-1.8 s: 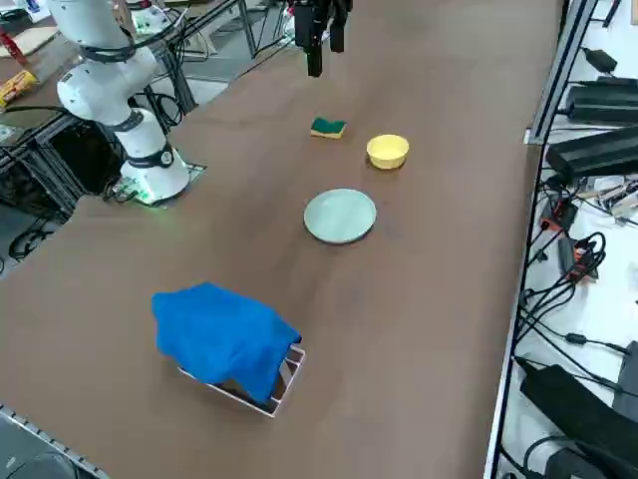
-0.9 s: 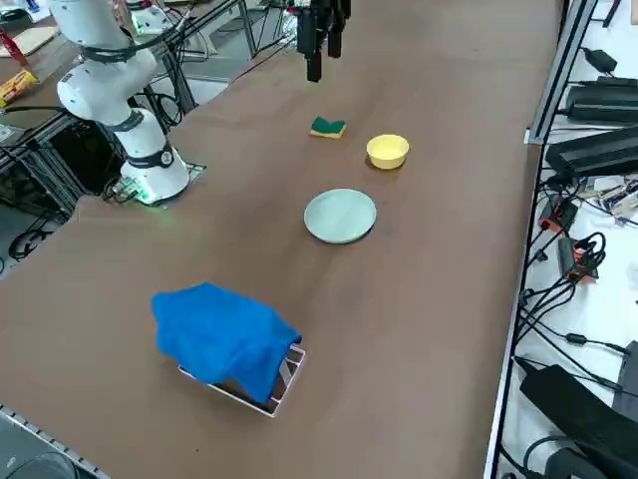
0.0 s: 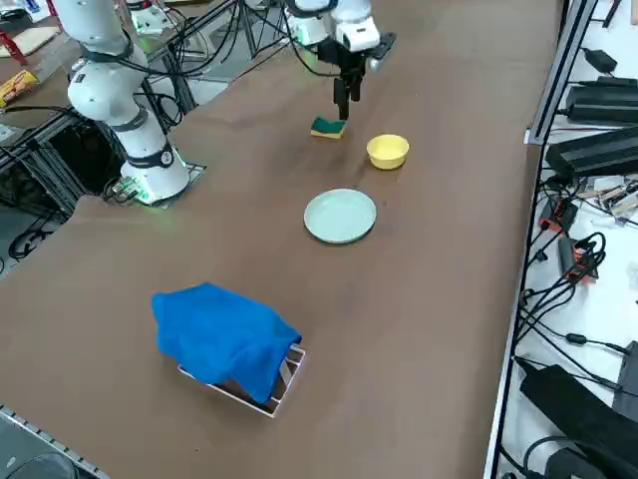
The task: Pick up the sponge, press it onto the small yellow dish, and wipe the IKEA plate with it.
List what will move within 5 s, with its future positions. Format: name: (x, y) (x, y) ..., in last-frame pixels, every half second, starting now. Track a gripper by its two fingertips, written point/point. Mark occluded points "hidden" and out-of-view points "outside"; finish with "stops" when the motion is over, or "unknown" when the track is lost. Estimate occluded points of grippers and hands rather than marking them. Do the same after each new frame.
green and yellow sponge: (328, 128) (328, 128) (328, 128) (328, 128) (329, 128) (334, 128) (348, 125) (364, 121) (376, 128) (380, 140) (383, 145)
gripper: (343, 119)/(356, 101) (333, 124)/(346, 108) (327, 132)/(339, 116) (322, 134)/(333, 119) (321, 138)/(328, 127) (329, 132)/(331, 130) (344, 121)/(345, 120) (365, 119)/(366, 118) (372, 129)/(373, 127) (377, 143)/(378, 142) (380, 147)/(381, 145)

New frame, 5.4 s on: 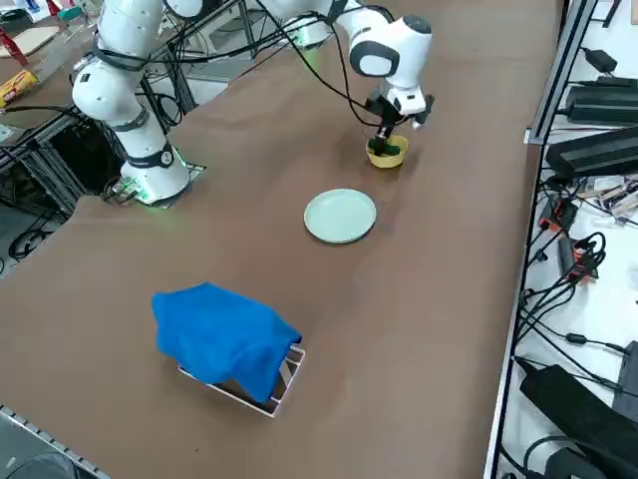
green and yellow sponge: (385, 150) (385, 150) (386, 151) (385, 149) (382, 138) (379, 128) (347, 182) (337, 197) (327, 212) (330, 222) (341, 222)
gripper: (379, 153)/(380, 151) (379, 154)/(380, 152) (379, 155)/(380, 153) (382, 153)/(383, 151) (389, 127)/(390, 125) (373, 133)/(374, 131) (342, 187)/(343, 185) (330, 204)/(331, 202) (324, 215)/(325, 213) (319, 230)/(320, 228) (341, 234)/(342, 231)

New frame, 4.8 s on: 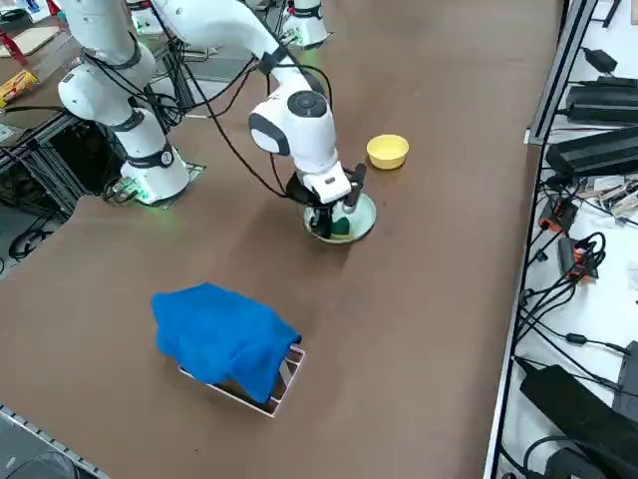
green and yellow sponge: (331, 228) (352, 216) (357, 208) (348, 203) (342, 206) (338, 216) (335, 226) (349, 223) (347, 215) (337, 205) (335, 202)
gripper: (327, 233)/(328, 230) (354, 224)/(355, 222) (360, 208)/(361, 205) (349, 205)/(350, 203) (330, 207)/(331, 205) (316, 227)/(317, 224) (327, 232)/(328, 230) (346, 229)/(347, 226) (357, 210)/(358, 208) (342, 205)/(343, 202) (322, 211)/(323, 209)

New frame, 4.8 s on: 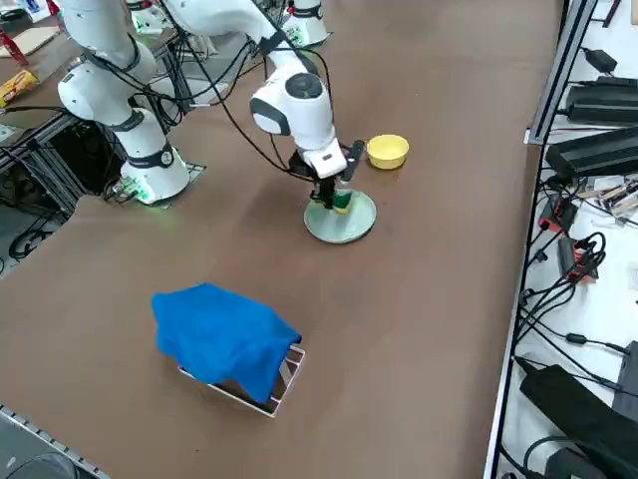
green and yellow sponge: (332, 201) (337, 204) (343, 207) (348, 211) (341, 185) (333, 159) (326, 133) (327, 134) (329, 135) (331, 134) (334, 134)
gripper: (330, 205)/(331, 202) (317, 221)/(318, 218) (327, 226)/(328, 224) (345, 215)/(345, 212) (338, 176)/(339, 173) (325, 145)/(326, 142) (323, 137)/(324, 135) (325, 134)/(326, 132) (327, 138)/(329, 134) (332, 137)/(340, 122) (347, 111)/(360, 91)

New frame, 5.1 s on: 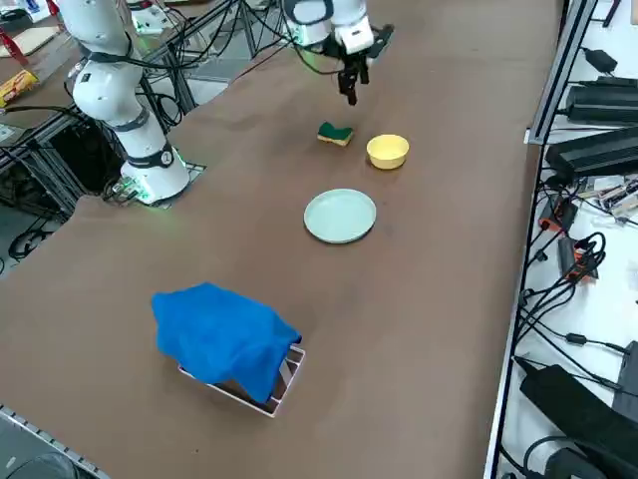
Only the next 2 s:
gripper: (352, 105)/(365, 84) (367, 100)/(381, 77) (360, 94)/(376, 73) (336, 82)/(354, 60) (318, 74)/(337, 53)

